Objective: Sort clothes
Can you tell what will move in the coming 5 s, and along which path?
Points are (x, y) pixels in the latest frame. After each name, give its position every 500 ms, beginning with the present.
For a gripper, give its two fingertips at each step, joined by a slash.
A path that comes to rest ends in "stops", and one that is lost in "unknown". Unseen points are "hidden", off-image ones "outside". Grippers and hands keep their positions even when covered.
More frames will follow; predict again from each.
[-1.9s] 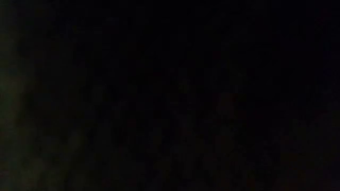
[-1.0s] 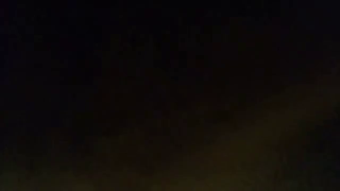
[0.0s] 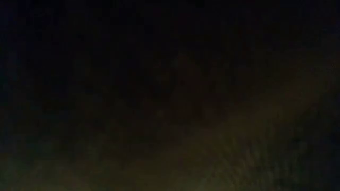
light blue jeans: (170, 95) (170, 95) (170, 95) (170, 95) (170, 95) (170, 95) (170, 95) (170, 95) (188, 100) (206, 104) (226, 85)

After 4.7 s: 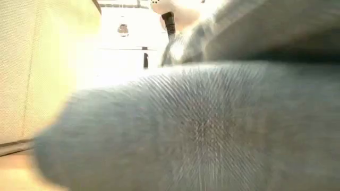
light blue jeans: (214, 106) (234, 71) (245, 41) (255, 17) (255, 14) (253, 18) (253, 29) (252, 39) (253, 44) (255, 49) (265, 51)
right gripper: outside outside outside outside outside outside outside (241, 11)/(245, 12) (243, 20)/(247, 21) (245, 32)/(249, 32) (252, 25)/(261, 25)

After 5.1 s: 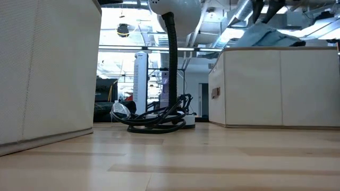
left gripper: (123, 3)/(124, 1) (125, 7)/(127, 4) (128, 20)/(130, 16) (126, 34)/(129, 32) (117, 58)/(123, 56) (112, 74)/(124, 74) (109, 81)/(120, 81) (106, 92)/(117, 91) (106, 96)/(117, 96) (111, 92)/(121, 92) (110, 98)/(119, 98)
right gripper: (254, 24)/(264, 24) (252, 21)/(258, 22) (242, 33)/(245, 34) outside outside outside outside outside outside outside outside

